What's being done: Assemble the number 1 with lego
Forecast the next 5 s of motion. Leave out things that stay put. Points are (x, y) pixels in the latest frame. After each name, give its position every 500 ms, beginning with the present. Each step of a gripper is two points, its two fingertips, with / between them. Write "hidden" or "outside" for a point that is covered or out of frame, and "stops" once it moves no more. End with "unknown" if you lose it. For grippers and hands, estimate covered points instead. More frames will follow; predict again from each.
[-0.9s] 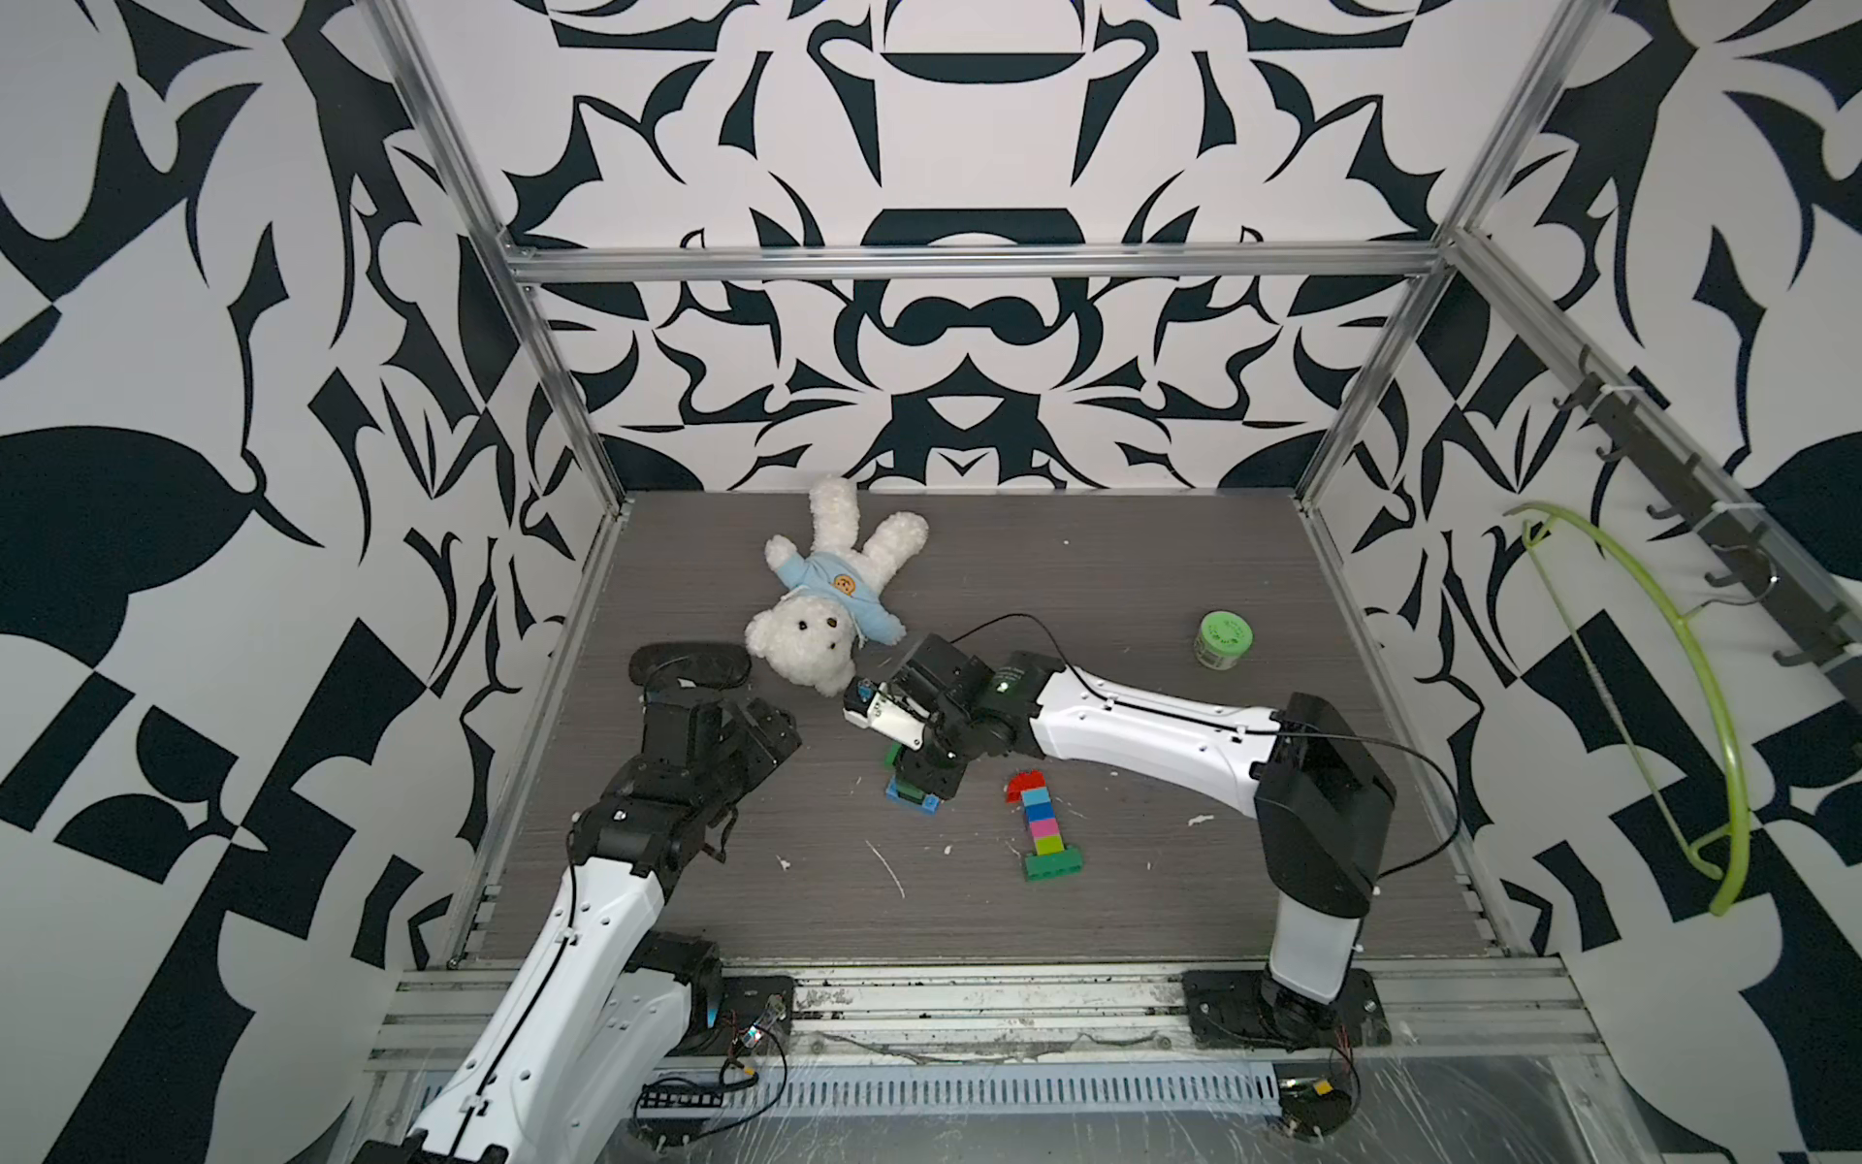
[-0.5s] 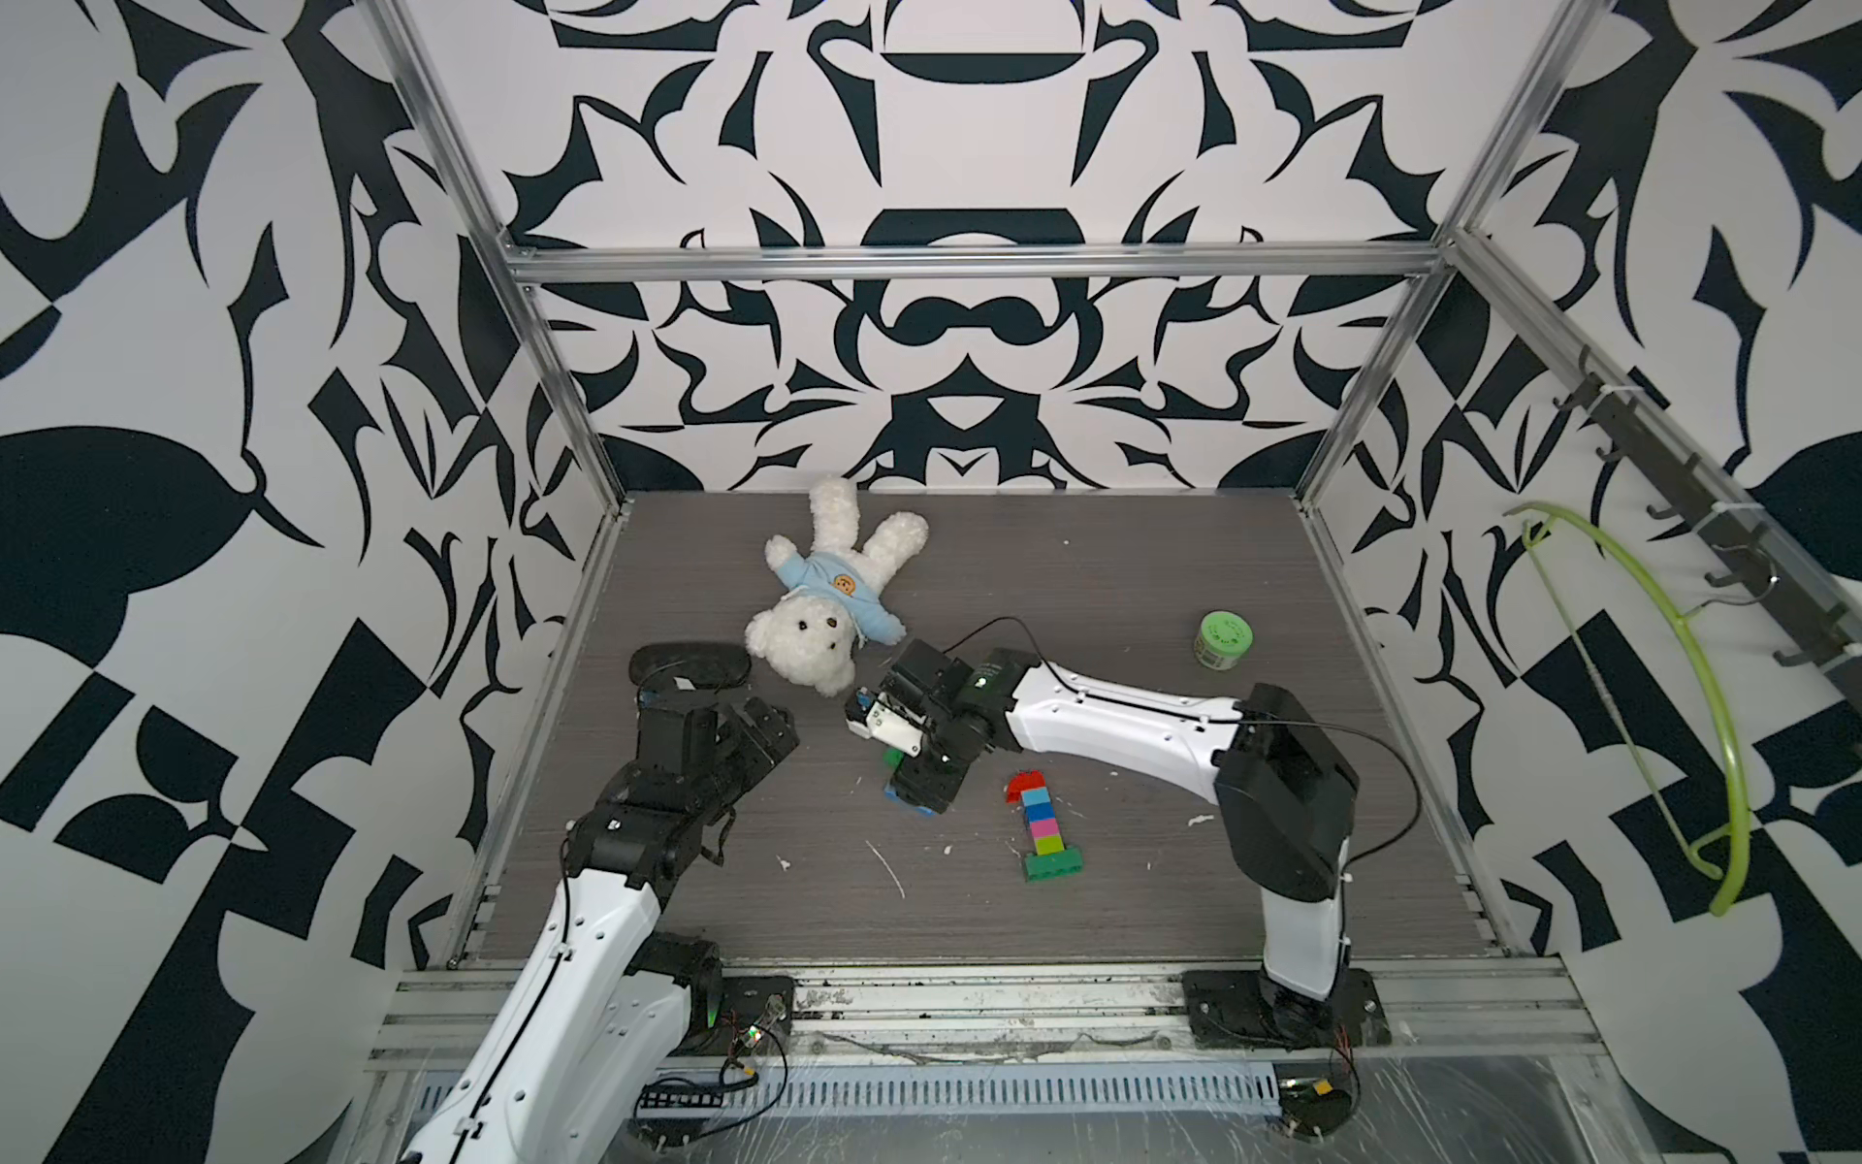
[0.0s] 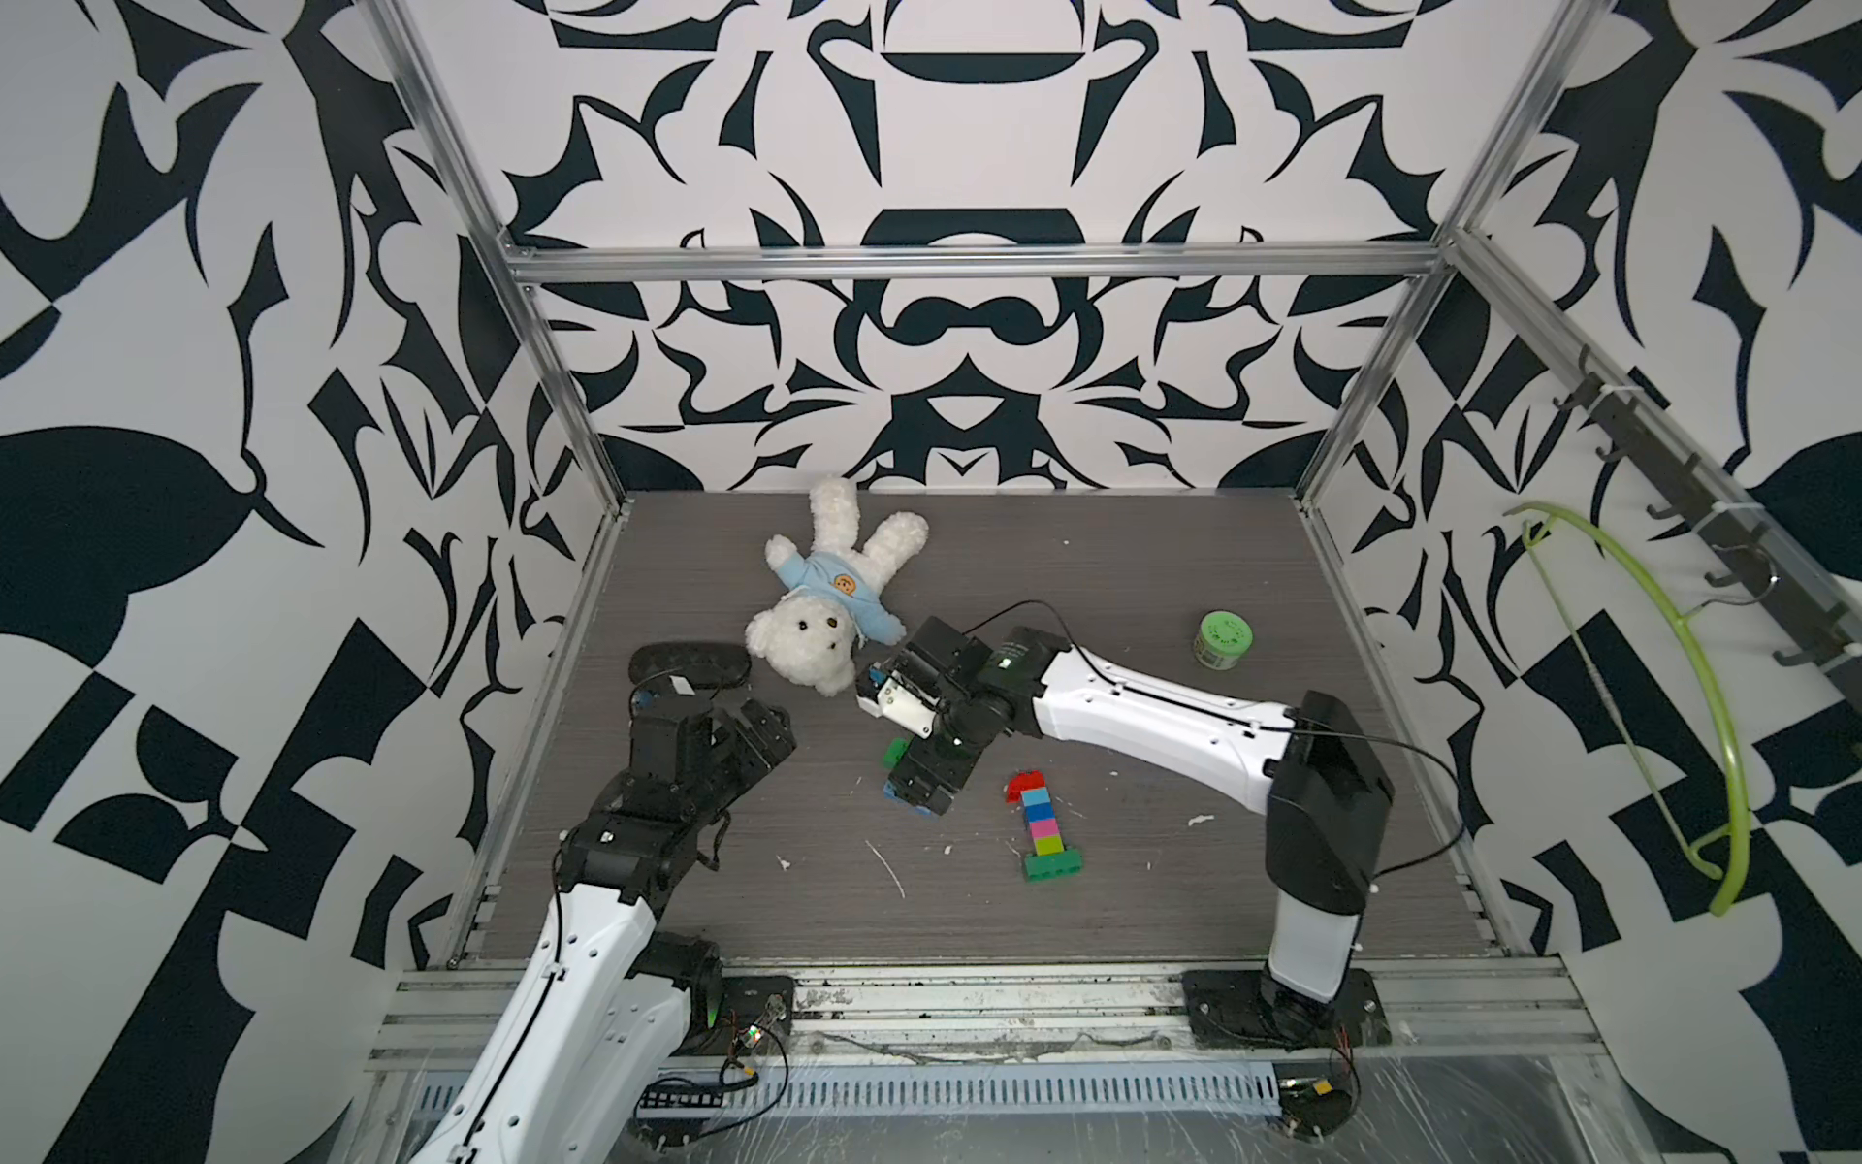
green, black and blue lego stack: (911, 777) (911, 777) (911, 777) (911, 777) (911, 777) (911, 777) (911, 777) (913, 765) (896, 741) (870, 772) (867, 800)
robot's left gripper: (727, 762)/(784, 713) (810, 746)/(872, 736) (868, 798)/(931, 830) (857, 786)/(919, 810) (882, 770)/(930, 792) (895, 766)/(930, 785) (897, 769)/(925, 783) (898, 763)/(922, 776) (895, 731)/(922, 739) (848, 768)/(877, 769) (859, 793)/(887, 792)
robot's right gripper: (900, 795)/(938, 733) (964, 667)/(1029, 630) (1015, 665)/(1077, 640) (1016, 656)/(1068, 629) (1014, 659)/(1060, 631) (1013, 661)/(1055, 634) (1012, 662)/(1053, 636) (1015, 661)/(1053, 637) (1030, 665)/(1067, 646) (1043, 666)/(1079, 653) (1047, 670)/(1083, 658)

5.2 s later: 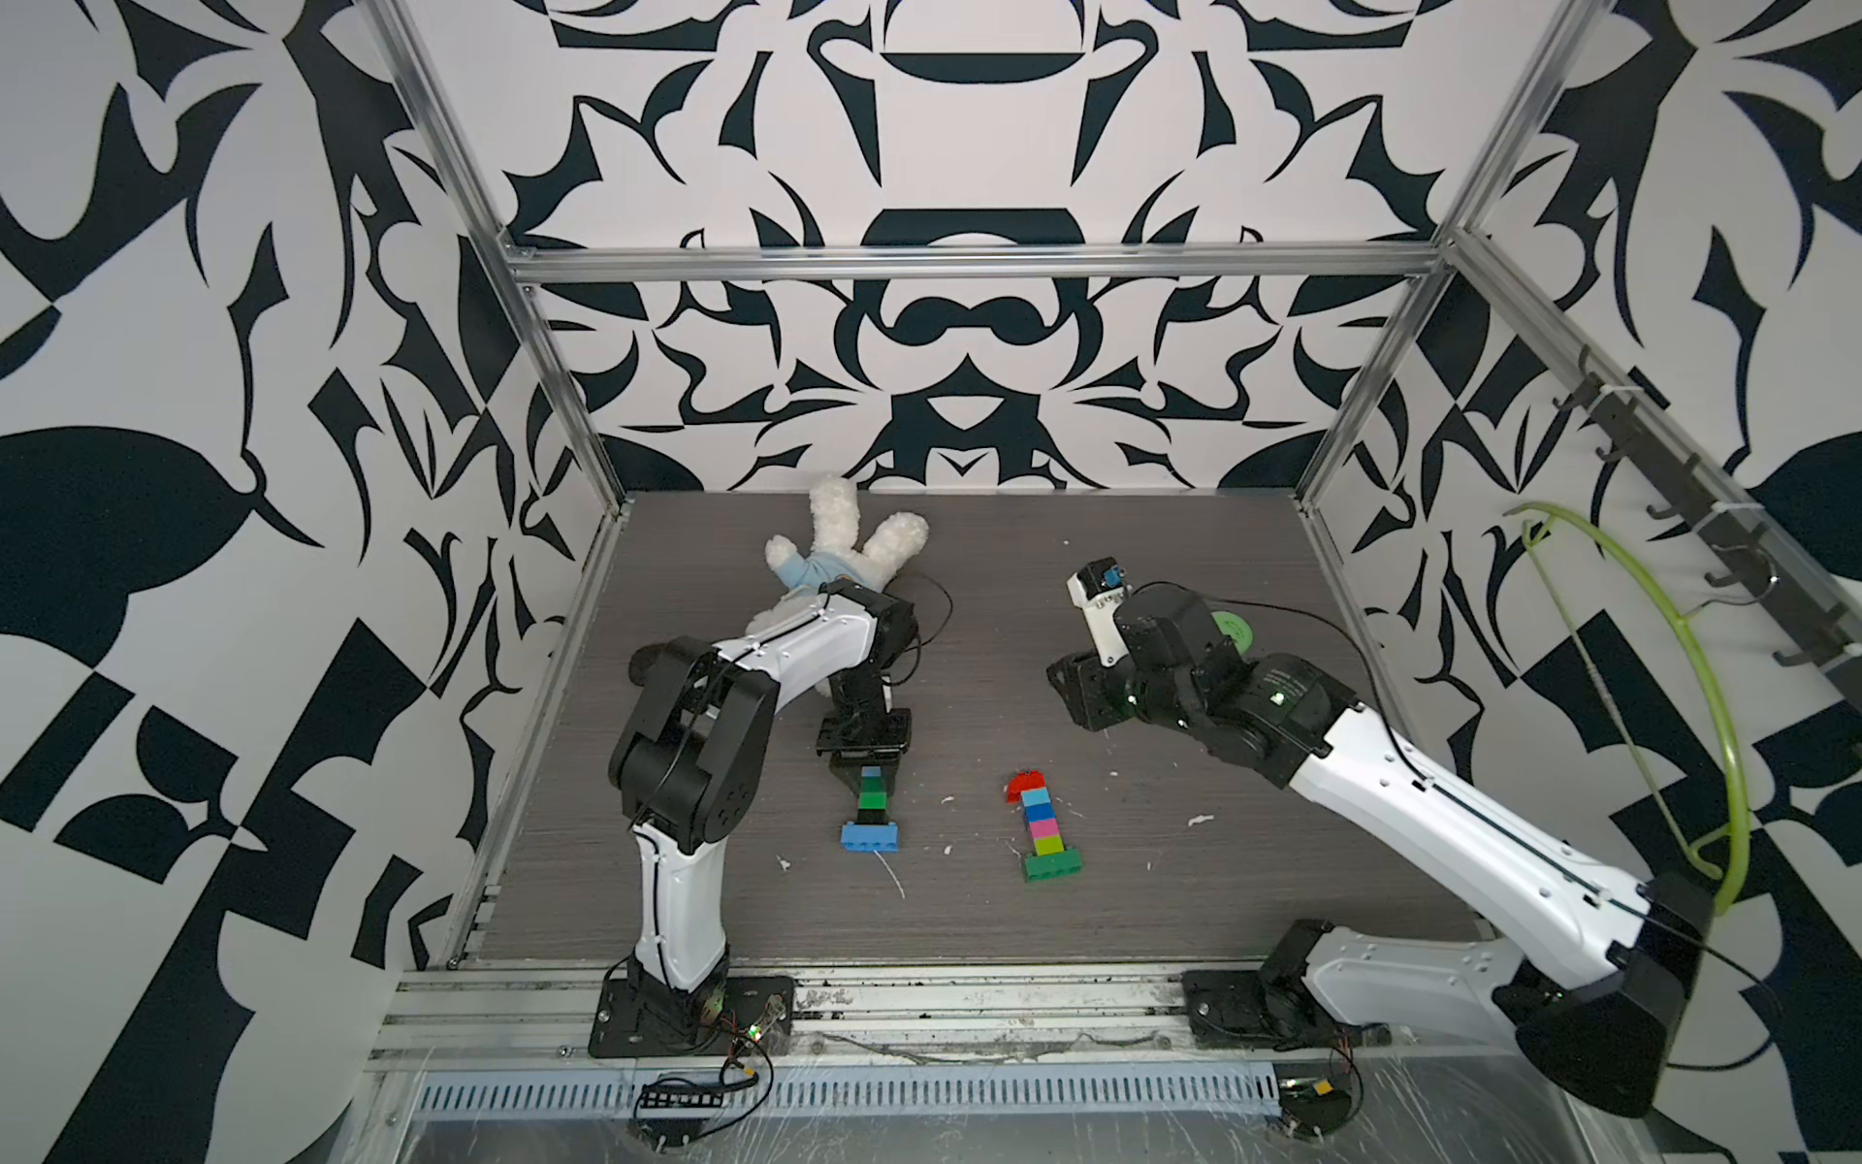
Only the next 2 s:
robot's left gripper: (863, 792)/(890, 792) (846, 790)/(909, 787) (734, 664)/(814, 647) (659, 685)/(736, 670) (707, 674)/(775, 671)
robot's right gripper: (1048, 672)/(1084, 659) (1050, 671)/(1091, 658) (1166, 663)/(1238, 662) stops

